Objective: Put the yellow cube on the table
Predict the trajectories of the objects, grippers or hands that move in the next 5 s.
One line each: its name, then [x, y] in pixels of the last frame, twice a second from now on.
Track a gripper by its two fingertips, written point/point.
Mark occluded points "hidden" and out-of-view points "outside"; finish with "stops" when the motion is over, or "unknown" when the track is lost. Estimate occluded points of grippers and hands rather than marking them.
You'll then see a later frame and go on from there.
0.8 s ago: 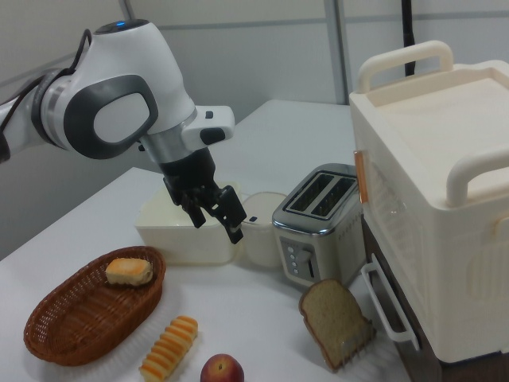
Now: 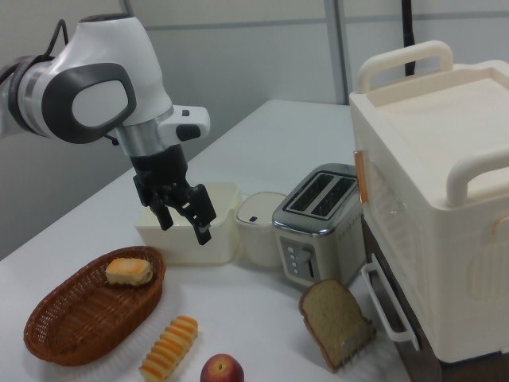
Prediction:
gripper: [205, 241]/[170, 228] [218, 248]/[186, 229] [251, 294]/[230, 258] [304, 334]/[296, 284] outside/[329, 343] outside/[337, 365] outside/[348, 374] outside/[354, 380] outside outside outside

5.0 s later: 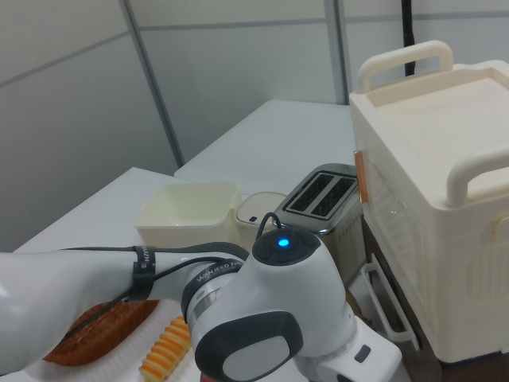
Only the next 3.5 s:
yellow cube: hidden hidden [282, 323] [268, 320] [252, 317] [235, 314] stops
gripper: outside outside/[342, 376] [294, 333]/[285, 311] [278, 328]/[268, 309] [249, 307]/[238, 292] [252, 312]/[234, 286] [257, 303]/[233, 284] [219, 247]/[191, 224]

